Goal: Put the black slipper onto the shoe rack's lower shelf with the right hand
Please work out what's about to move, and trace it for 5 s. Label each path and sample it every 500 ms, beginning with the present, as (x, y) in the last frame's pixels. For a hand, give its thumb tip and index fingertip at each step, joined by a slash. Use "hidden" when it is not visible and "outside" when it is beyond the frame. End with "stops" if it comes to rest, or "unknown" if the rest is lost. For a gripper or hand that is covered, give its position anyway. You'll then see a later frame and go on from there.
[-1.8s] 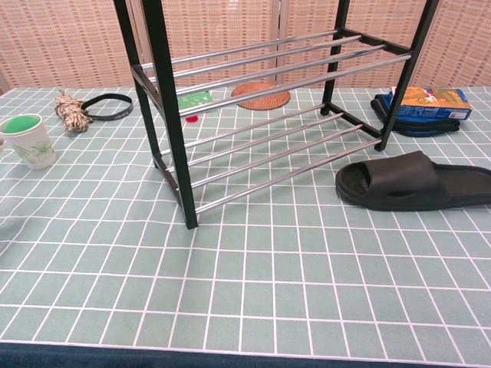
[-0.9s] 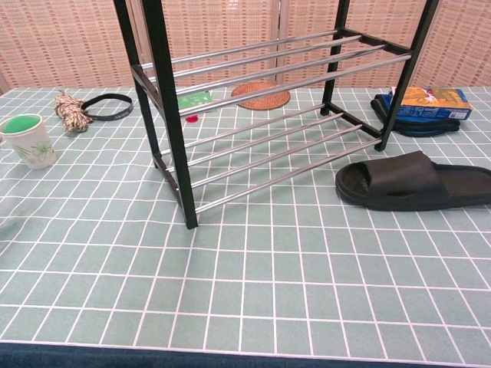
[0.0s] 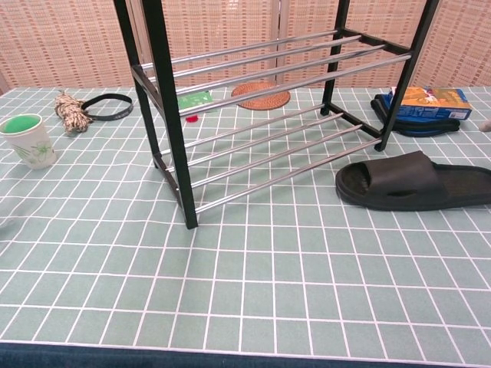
black slipper: (419, 183) (419, 183) (419, 183) (419, 183) (418, 180) (428, 171) (408, 161) (377, 158) (348, 156) (335, 153) (327, 149)
right robot hand: (489, 190)/(480, 128) (489, 199)/(448, 142) (486, 203)/(437, 149) (476, 207)/(427, 157) (476, 203)/(436, 158) (488, 197)/(453, 151) (467, 190)/(431, 143) (434, 186)/(400, 139) (403, 183)/(372, 137) (388, 178)/(359, 133) (377, 173)/(350, 130)

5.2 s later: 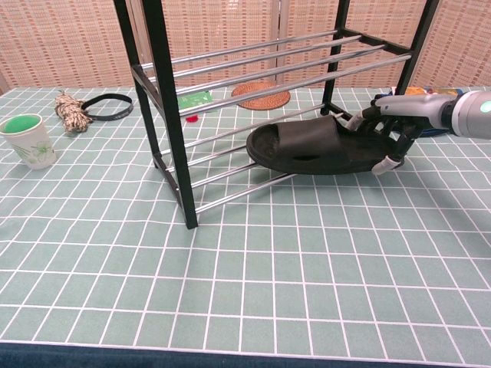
black slipper: (323, 147) (309, 146) (307, 146) (305, 146) (306, 146) (306, 146) (306, 146) (306, 146) (306, 146) (305, 146) (301, 146)
right robot hand: (373, 172)/(346, 129) (358, 170)/(333, 128) (355, 169)/(330, 127) (359, 166)/(325, 115) (378, 171)/(337, 116) (415, 176)/(366, 114) (470, 190)/(422, 123) (447, 182)/(407, 125) (426, 181)/(387, 127) (416, 183)/(378, 130) (410, 187)/(372, 132)

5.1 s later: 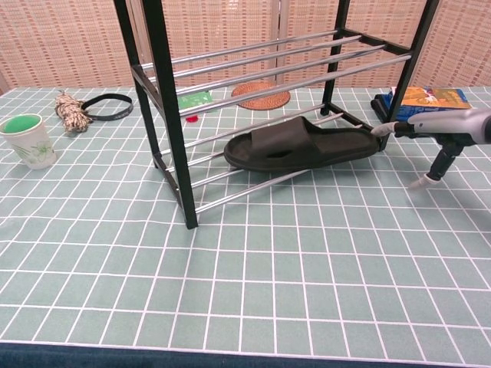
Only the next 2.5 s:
black slipper: (301, 146) (291, 143) (281, 139) (281, 131) stops
right robot hand: (408, 188)/(371, 133) (409, 200)/(367, 143) (400, 211)/(352, 153) (392, 219)/(341, 159) (395, 222)/(336, 164) (472, 175)/(434, 105)

